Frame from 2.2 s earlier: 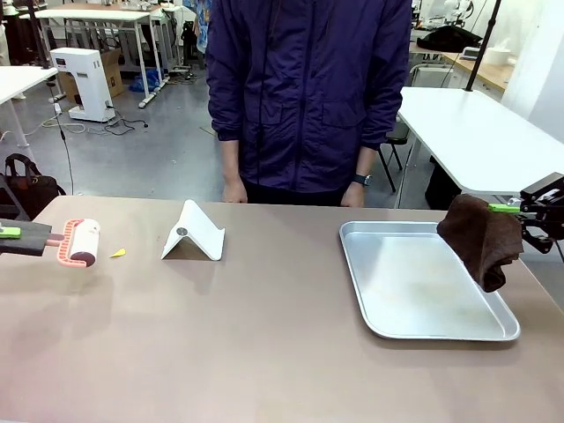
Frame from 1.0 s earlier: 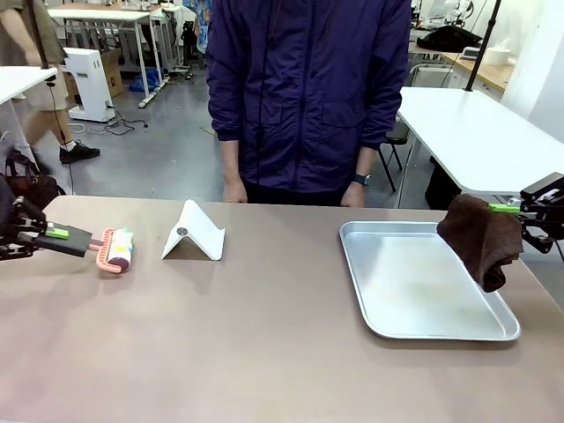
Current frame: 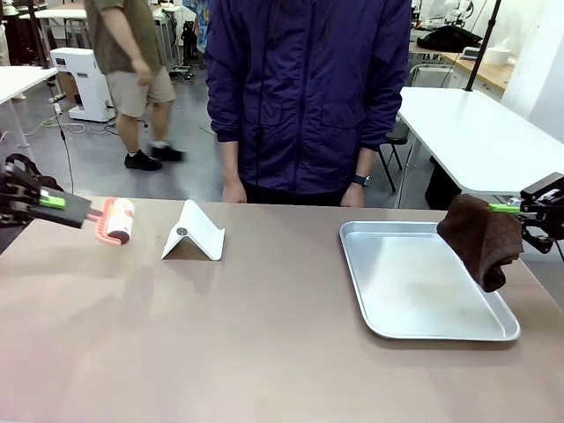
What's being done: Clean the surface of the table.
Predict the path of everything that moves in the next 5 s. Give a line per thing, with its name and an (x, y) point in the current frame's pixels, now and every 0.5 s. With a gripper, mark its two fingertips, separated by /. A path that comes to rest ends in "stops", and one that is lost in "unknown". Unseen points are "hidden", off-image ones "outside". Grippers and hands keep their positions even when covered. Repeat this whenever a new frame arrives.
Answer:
pink lint roller with black handle: (86, 216) (50, 220) (40, 228) (39, 231) (39, 231) (45, 230) (76, 185) (130, 159) (146, 163) (162, 168) (162, 169)
brown cloth: (481, 239) (481, 239) (481, 239) (481, 239) (481, 239) (478, 240) (420, 217) (326, 209) (305, 227) (285, 246) (283, 248)
yellow paper scrap: hidden (86, 231) (82, 236) (80, 239) (80, 239) (86, 241) (131, 205) (175, 188) (187, 192) (199, 197) (199, 197)
robot's left gripper: (61, 205)/(58, 212) outside outside outside outside outside (45, 172)/(44, 181) (110, 138)/(105, 146) (139, 145)/(132, 151) (148, 149)/(141, 155) (148, 150)/(141, 156)
robot's right gripper: (489, 215)/(490, 210) (489, 215)/(490, 210) (489, 215)/(490, 210) (489, 215)/(490, 210) (489, 215)/(490, 210) (485, 216)/(486, 211) (426, 195)/(426, 190) (326, 188)/(325, 184) (283, 219)/(281, 216) (283, 226)/(281, 223) (281, 228)/(280, 225)

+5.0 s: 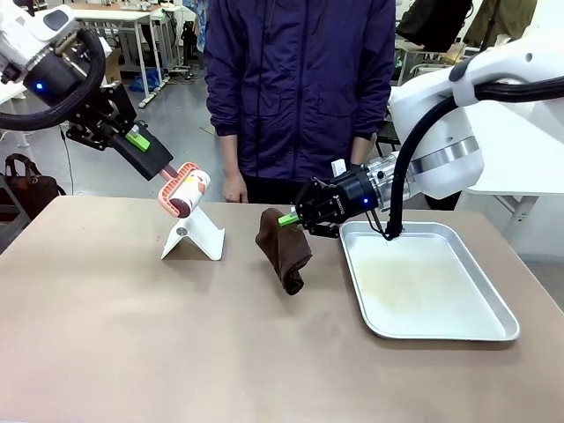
pink lint roller with black handle: (162, 169) (177, 169) (191, 185) (200, 196) (199, 203) (199, 209) (199, 213) (202, 217) stops
brown cloth: (283, 248) (268, 253) (280, 256) (288, 258) (289, 261) (290, 263) stops
yellow paper scrap: (199, 197) (212, 184) (221, 198) (225, 208) (220, 211) (215, 215) (216, 219) (220, 224) stops
robot's left gripper: (148, 150)/(141, 156) (164, 150)/(156, 155) (192, 171)/(184, 176) (193, 180)/(185, 184) (194, 188)/(185, 192) (192, 192)/(183, 196) (192, 196)/(184, 200) (195, 199)/(186, 203) (197, 201)/(187, 205) (197, 201)/(179, 208) (197, 189)/(162, 203)
robot's right gripper: (281, 228)/(280, 225) (269, 235)/(267, 232) (288, 233)/(286, 230) (292, 242)/(290, 239) (298, 251)/(296, 249) (300, 252)/(297, 249) (300, 252)/(297, 250) (298, 253)/(295, 251) (298, 254)/(293, 250) (304, 261)/(290, 248) (314, 264)/(286, 240)

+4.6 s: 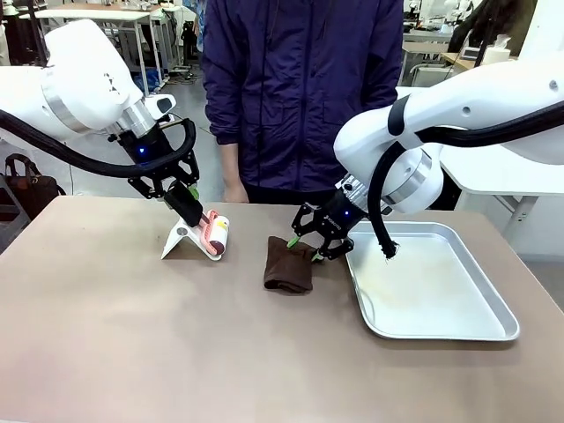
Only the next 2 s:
robot's left gripper: (198, 200)/(176, 208) (194, 186)/(158, 200) (165, 162)/(129, 183) (77, 137)/(67, 181) (47, 134)/(60, 180)
robot's right gripper: (309, 262)/(288, 244) (315, 266)/(286, 240) (331, 254)/(301, 226) (371, 231)/(360, 186) (390, 206)/(394, 158)

